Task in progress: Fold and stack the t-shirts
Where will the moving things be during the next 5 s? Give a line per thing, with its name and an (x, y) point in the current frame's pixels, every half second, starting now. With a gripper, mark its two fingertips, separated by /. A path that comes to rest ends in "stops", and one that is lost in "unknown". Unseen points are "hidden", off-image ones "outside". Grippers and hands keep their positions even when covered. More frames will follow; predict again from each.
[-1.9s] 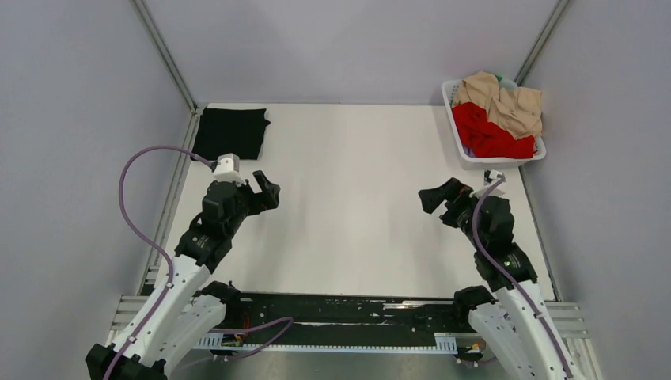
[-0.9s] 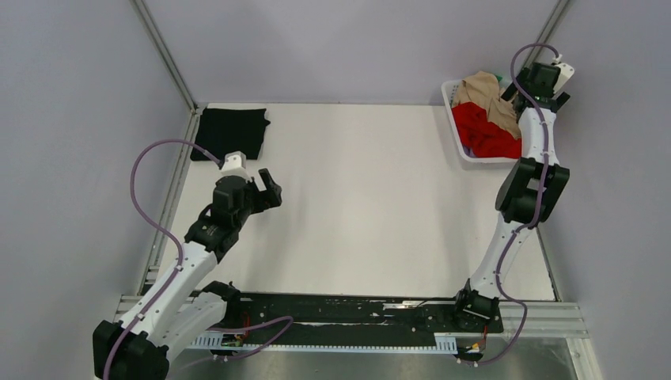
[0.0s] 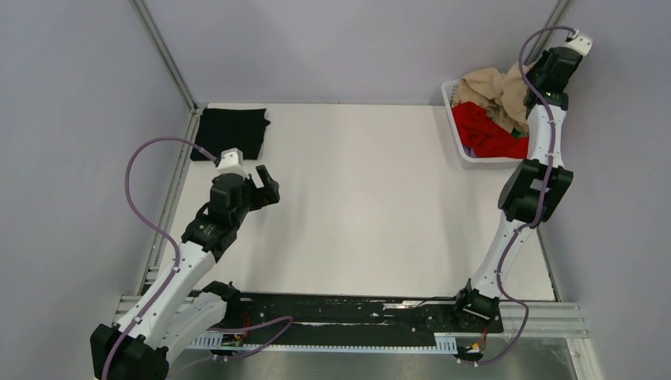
tan t-shirt: (502, 96) (517, 44) (391, 91) (349, 192) (349, 205) (349, 210) (349, 210) (349, 210) (349, 209) (346, 207) (352, 195)
robot's left gripper: (248, 190)/(276, 183) (248, 189)/(276, 182) (245, 193)/(273, 186) (236, 201)/(264, 189) (246, 218)/(273, 205) (251, 247)/(274, 232) (270, 257)/(279, 248) (278, 246)/(278, 246) (275, 245)/(275, 245) (269, 243)/(269, 243) (263, 219)/(263, 219)
robot's right gripper: (538, 70)/(539, 71) outside (410, 28)/(411, 28) (395, 158)/(413, 158) (416, 169)/(442, 179) (384, 219)/(413, 222) (386, 222)/(417, 225) (373, 223)/(398, 223) (390, 220)/(407, 222) (420, 215)/(422, 216) (427, 197)/(428, 197)

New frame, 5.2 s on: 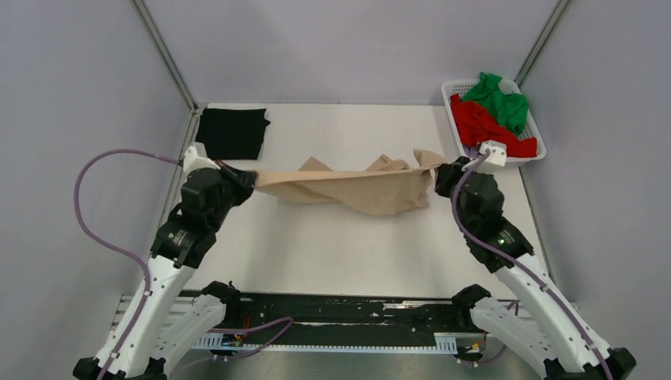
tan t-shirt: (356, 187) (359, 175) (353, 191) (347, 206) (344, 216) (343, 216) (343, 216) (342, 211) stops
robot's left gripper: (255, 173)/(255, 173) (199, 118)/(199, 118) (175, 110)/(175, 110) (236, 124)/(255, 115) (240, 138)/(266, 127) (275, 194)/(300, 186) (269, 209)/(293, 198) (262, 207)/(285, 194) stops
robot's right gripper: (442, 165)/(443, 166) (509, 128)/(510, 128) (514, 107)/(515, 107) (417, 124)/(424, 124) (398, 129)/(428, 133) (394, 152)/(418, 160) (393, 156)/(417, 165) (405, 126)/(430, 131) (405, 148)/(429, 136) (415, 149)/(438, 135) (424, 127)/(448, 116)

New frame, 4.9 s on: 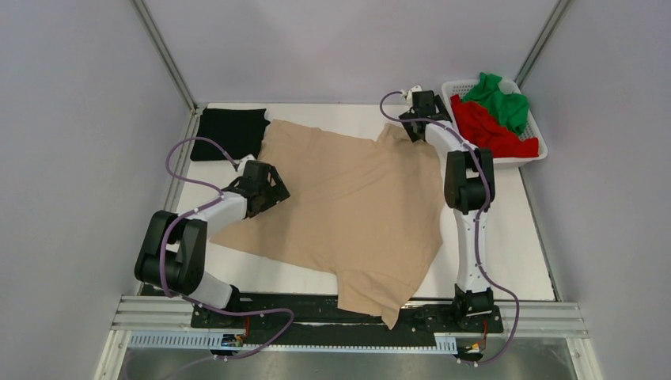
tan t-shirt: (342, 210) (342, 210) (342, 210) (342, 210) (343, 209) (343, 209) (348, 202) (354, 187) stops
robot's left gripper: (261, 207)/(284, 194) (261, 207)/(284, 195) (261, 207)/(285, 195) (262, 207)/(285, 195) (265, 207)/(289, 195) (262, 197)/(287, 185) (269, 196)/(293, 185) (274, 185)/(297, 173) (252, 191)/(277, 175) (233, 252)/(254, 233) (240, 242)/(252, 228)
robot's right gripper: (424, 134)/(448, 121) (414, 127)/(441, 119) (392, 136)/(417, 142) (388, 122)/(411, 128) (395, 122)/(421, 127) (379, 194)/(408, 199) (398, 180)/(424, 189) (410, 155)/(435, 165) (417, 161)/(448, 173) (438, 197)/(462, 216) (440, 193)/(463, 212)

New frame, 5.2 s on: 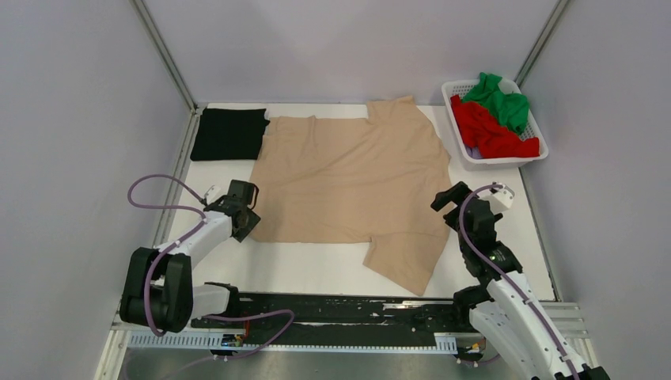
robot's left gripper: (244, 233)/(252, 223) (250, 227)/(250, 227) (248, 229)/(248, 229) (247, 230)/(247, 230) (246, 234)/(246, 234) (242, 248)/(242, 248) (247, 246)/(247, 246) (251, 223)/(251, 223) (248, 208)/(248, 208) (248, 206)/(248, 205) (233, 194)/(249, 170)
robot's right gripper: (439, 194)/(463, 213) (437, 197)/(462, 215) (401, 241)/(429, 250) (401, 279)/(422, 287) (415, 286)/(416, 286) (417, 305)/(418, 305) (410, 269)/(410, 269) (416, 223)/(417, 223) (424, 201)/(425, 201) (423, 185)/(424, 186) (410, 165)/(434, 180)

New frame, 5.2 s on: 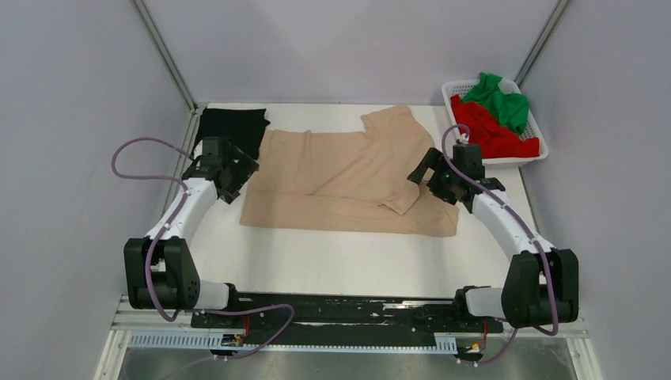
tan t-shirt: (352, 178) (352, 178) (352, 177) (352, 176) (352, 177) (357, 203) (356, 214) stops
robot's left gripper: (239, 192)/(256, 169) (262, 211)/(282, 192) (261, 213)/(281, 194) (259, 212)/(279, 194) (271, 206)/(292, 191) (273, 235)/(295, 219) (271, 255)/(292, 237) (254, 199)/(278, 182) (238, 171)/(257, 158) (244, 173)/(260, 164) (251, 173)/(261, 167)
robot's right gripper: (409, 177)/(433, 192) (392, 193)/(415, 207) (377, 168)/(399, 181) (385, 155)/(407, 172) (406, 199)/(430, 216) (423, 230)/(445, 252) (428, 237)/(450, 261) (434, 226)/(456, 249) (438, 208)/(460, 228) stops

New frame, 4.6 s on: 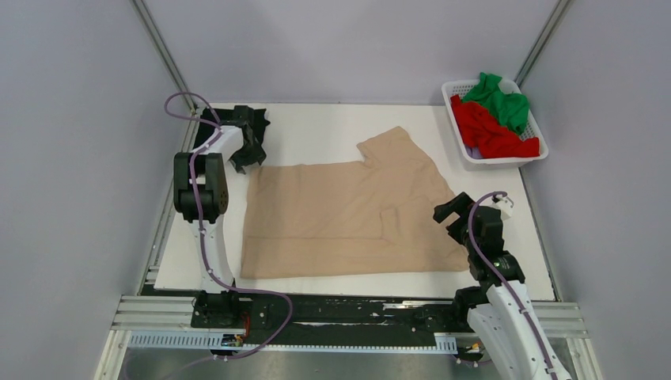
robot's left gripper: (246, 173)/(261, 164) (254, 173)/(262, 169) (260, 172)/(260, 172) (258, 175)/(258, 175) (256, 171)/(256, 171) (257, 171)/(257, 171) (258, 171)/(258, 171) (259, 166)/(259, 166) (259, 178)/(259, 178) (253, 175)/(253, 175) (253, 161)/(253, 161)
robot's right gripper: (437, 208)/(460, 227) (437, 208)/(460, 227) (437, 209)/(460, 228) (424, 174)/(448, 191) (394, 126)/(417, 136) (382, 130)/(402, 131) (394, 132)/(403, 133) (404, 132)/(405, 132) (415, 143)/(416, 143) (424, 160)/(425, 161) (425, 166)/(425, 166)

